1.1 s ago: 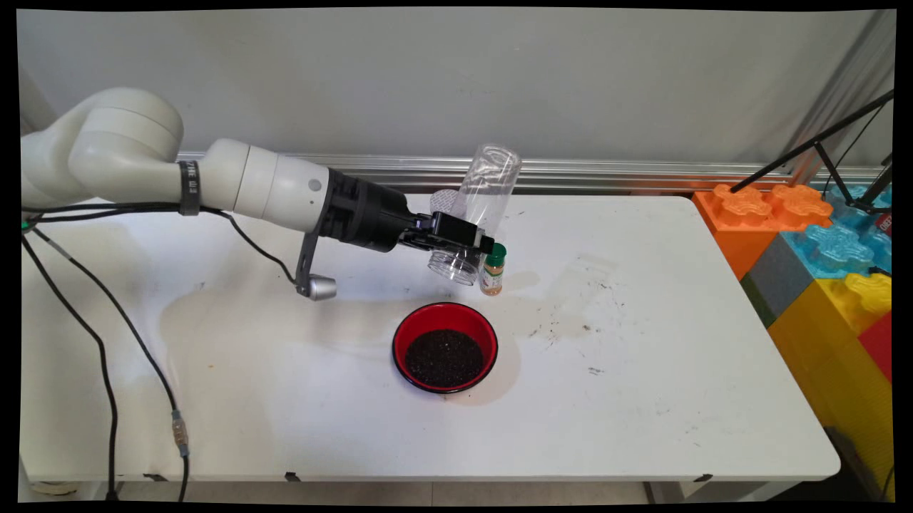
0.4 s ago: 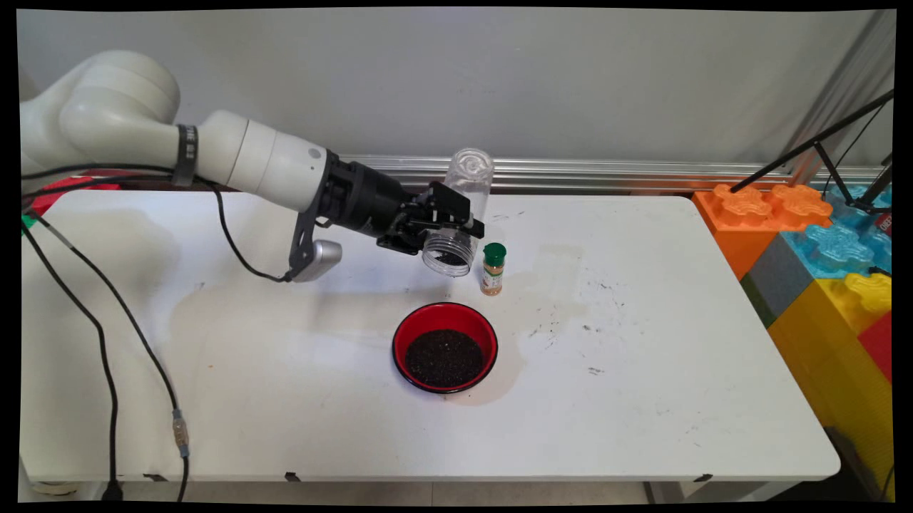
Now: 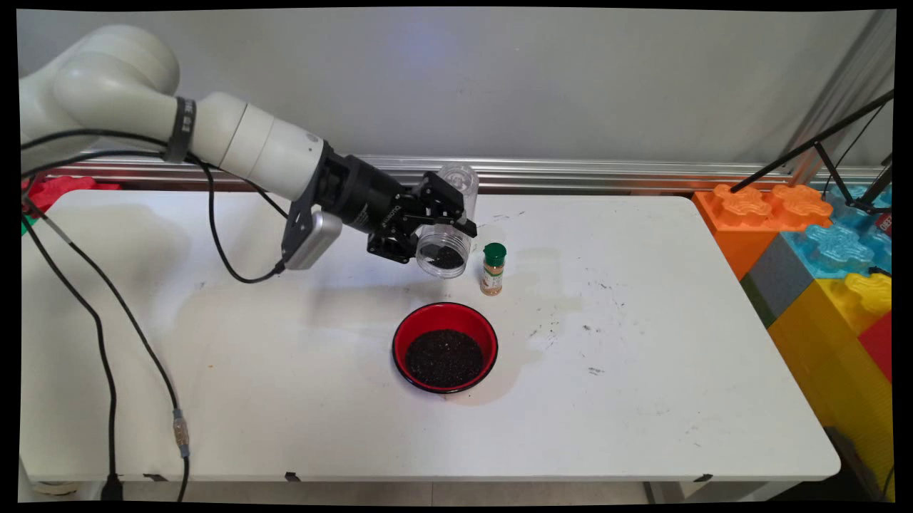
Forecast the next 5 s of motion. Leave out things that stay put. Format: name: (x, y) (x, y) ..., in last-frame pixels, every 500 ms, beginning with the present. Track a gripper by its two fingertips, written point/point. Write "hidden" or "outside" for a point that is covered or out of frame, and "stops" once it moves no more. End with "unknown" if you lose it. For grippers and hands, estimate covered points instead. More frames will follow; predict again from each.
clear plastic bottle: (449, 219) (437, 231) (415, 237) (400, 236) (393, 231) (396, 225) (406, 221) (422, 226) (434, 231) (440, 238) (442, 243)
robot gripper: (474, 229)/(448, 265) (461, 227)/(434, 266) (445, 227)/(415, 266) (430, 227)/(402, 265) (421, 219)/(400, 255) (422, 205)/(408, 237) (432, 194)/(423, 224) (444, 192)/(438, 219) (453, 197)/(448, 223) (457, 205)/(454, 231) (458, 213)/(457, 239)

